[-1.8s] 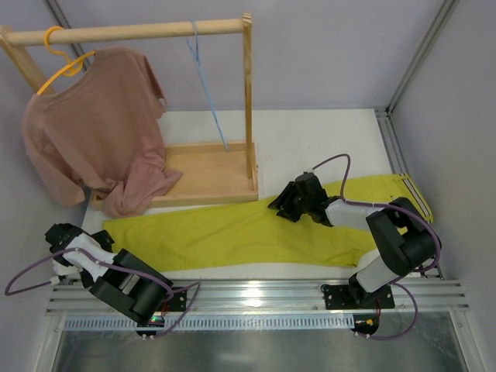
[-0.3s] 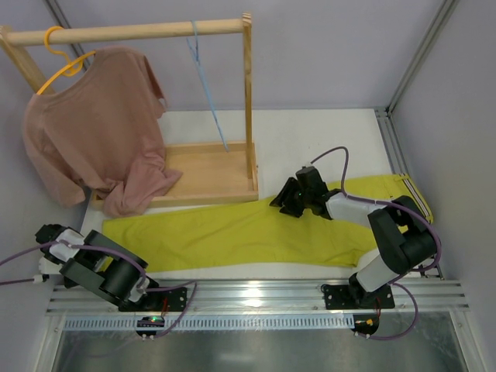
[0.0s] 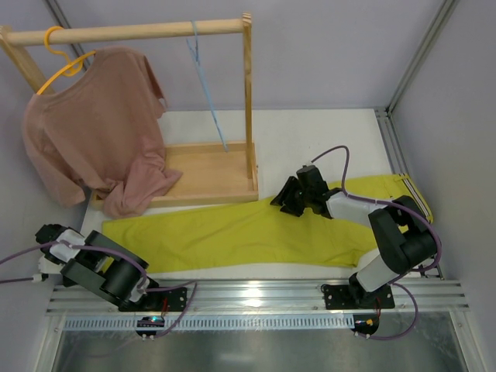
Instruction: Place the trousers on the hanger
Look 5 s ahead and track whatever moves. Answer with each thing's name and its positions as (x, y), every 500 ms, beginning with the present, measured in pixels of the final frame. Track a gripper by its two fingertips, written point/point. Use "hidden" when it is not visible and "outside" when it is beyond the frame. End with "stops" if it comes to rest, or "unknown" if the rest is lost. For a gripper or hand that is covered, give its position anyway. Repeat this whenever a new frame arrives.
yellow trousers: (271, 227) (271, 227) (274, 226) (287, 226) (296, 226) stops
robot's left gripper: (104, 277)/(101, 258) (103, 256)/(103, 256) (105, 233)/(105, 232) (167, 223)/(167, 223) (199, 248)/(212, 239) (187, 238)/(201, 230) (190, 243)/(202, 236) (194, 250)/(204, 246) (201, 248)/(210, 245) (203, 249)/(209, 248) (208, 251)/(208, 251)
robot's right gripper: (272, 203)/(281, 209) (273, 204)/(282, 210) (274, 204)/(284, 210) (278, 203)/(290, 208) (268, 224)/(284, 229) (221, 229)/(236, 232) (212, 236)/(224, 239) (228, 231)/(239, 233) (235, 237)/(246, 239) stops

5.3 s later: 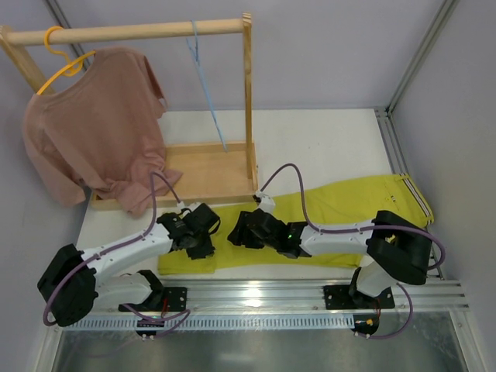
yellow trousers: (296, 226) (296, 226) (296, 226) (302, 226) (311, 225) (319, 224) (316, 225) (299, 228) (299, 229) stops
robot's left gripper: (206, 255)/(212, 254) (186, 230)/(202, 222) (162, 222)/(176, 211) (165, 220)/(183, 208) (180, 225)/(198, 214) (196, 239)/(214, 228) (213, 237)/(215, 235) (184, 226)/(184, 226) (168, 220)/(188, 209) (183, 223)/(202, 212) (202, 233)/(220, 223)
robot's right gripper: (229, 237)/(241, 239) (213, 238)/(227, 241) (200, 243)/(213, 245) (212, 244)/(212, 244) (279, 227)/(279, 227) (309, 223)/(309, 223) (311, 224)/(311, 224) (276, 229)/(277, 230) (275, 225)/(275, 225) (328, 216)/(328, 216) (341, 219)/(341, 219)

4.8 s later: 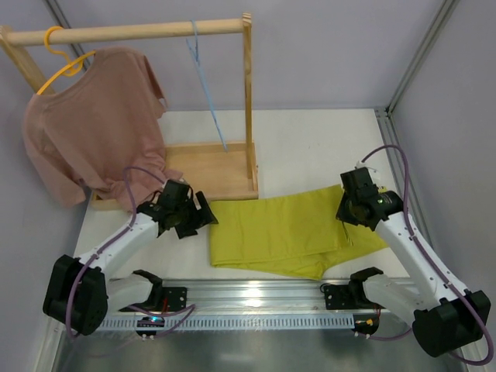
yellow trousers: (298, 231) (289, 232) (282, 234) (283, 234) (293, 233) (300, 230) (292, 231) (284, 233) (280, 236) stops
robot's left gripper: (198, 232)/(217, 222) (208, 231)/(208, 231) (165, 229)/(183, 220) (173, 222)/(195, 212) (182, 234)/(202, 222) (197, 233)/(215, 221) (211, 237)/(224, 229) (196, 231)/(196, 231) (176, 238)/(192, 228) (179, 235)/(198, 225) (198, 222)/(214, 211)
robot's right gripper: (343, 217)/(343, 217) (333, 221)/(333, 221) (307, 228)/(307, 228) (328, 214)/(328, 214) (349, 212)/(349, 212) (369, 207)/(370, 207) (375, 205)/(375, 205) (358, 213)/(358, 213) (355, 216)/(355, 216) (368, 218)/(381, 225) (328, 205)/(339, 212)

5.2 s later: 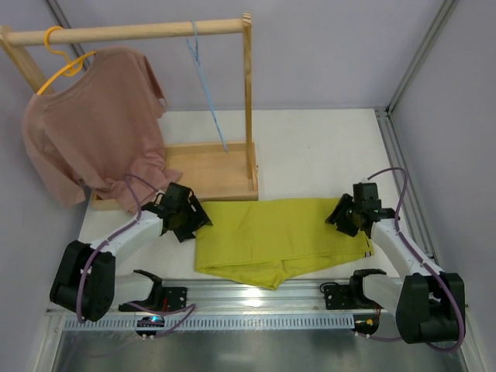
blue wire hanger: (206, 88) (206, 88) (206, 88) (206, 88) (207, 83) (209, 79) (216, 75) (237, 108) (269, 158) (277, 197) (279, 207)
robot's left gripper: (195, 236)/(211, 224) (179, 199)/(201, 185) (193, 216)/(212, 206) (195, 223)/(214, 213) (196, 222)/(215, 213) (196, 223)/(214, 213) (196, 224)/(215, 213) (198, 223)/(216, 213) (199, 217)/(218, 207) (220, 215)/(237, 207) (241, 201)/(257, 194)
robot's right gripper: (327, 221)/(338, 228) (302, 166)/(318, 168) (222, 116)/(245, 112) (212, 122)/(224, 119) (212, 118)/(220, 116) (216, 112)/(216, 112) (225, 102)/(225, 102) (245, 130)/(245, 130) (282, 181)/(282, 181) (289, 218)/(290, 218) (288, 229)/(288, 229)

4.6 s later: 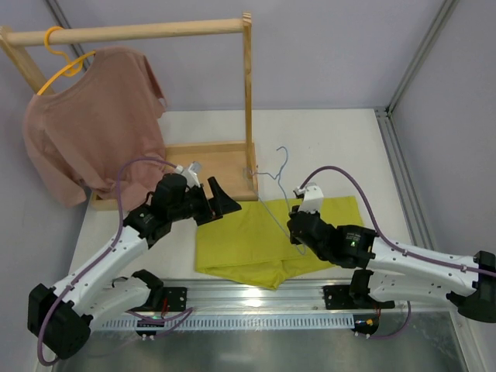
blue wire hanger: (277, 202) (280, 208) (273, 210) (270, 212) (267, 215) (271, 218) (272, 220) (271, 220) (275, 226) (279, 235) (289, 239)
robot's left gripper: (223, 215)/(240, 207) (244, 198)/(260, 190) (256, 197)/(268, 182) (262, 191)/(265, 185) (265, 187)/(265, 187) (270, 193)/(270, 193) (271, 194)/(271, 194) (269, 194)/(269, 194) (252, 202)/(265, 187) (203, 204)/(220, 189) (190, 230)/(206, 217)
robot's right gripper: (290, 223)/(290, 223) (287, 228)/(287, 228) (282, 231)/(282, 231) (280, 233)/(280, 233) (272, 232)/(285, 227) (270, 203)/(284, 200) (265, 197)/(273, 195) (266, 197)/(267, 197) (282, 208)/(282, 208) (283, 219)/(283, 219) (296, 224)/(297, 224)

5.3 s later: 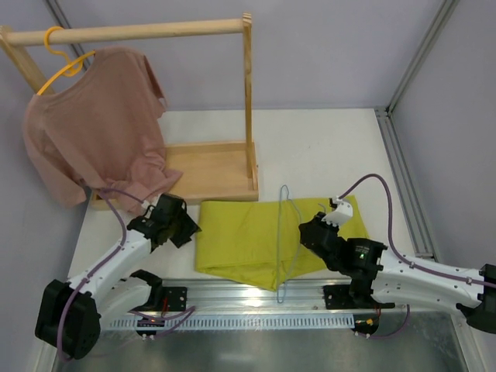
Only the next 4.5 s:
yellow trousers: (281, 239) (281, 239) (281, 239) (281, 239) (281, 239) (281, 239) (281, 239) (281, 239) (284, 238) (297, 238)
robot's left gripper: (191, 237)/(200, 229) (201, 242)/(201, 242) (200, 240)/(200, 240) (211, 206)/(211, 206) (201, 218)/(201, 218) (190, 223)/(196, 217) (186, 238)/(201, 225) (200, 231)/(202, 229) (209, 218)/(209, 218) (260, 216)/(260, 216)
robot's right gripper: (302, 226)/(303, 226) (308, 227)/(308, 227) (311, 225)/(311, 225) (301, 217)/(302, 217) (292, 228)/(293, 228) (294, 227)/(294, 227) (297, 223)/(298, 223) stops

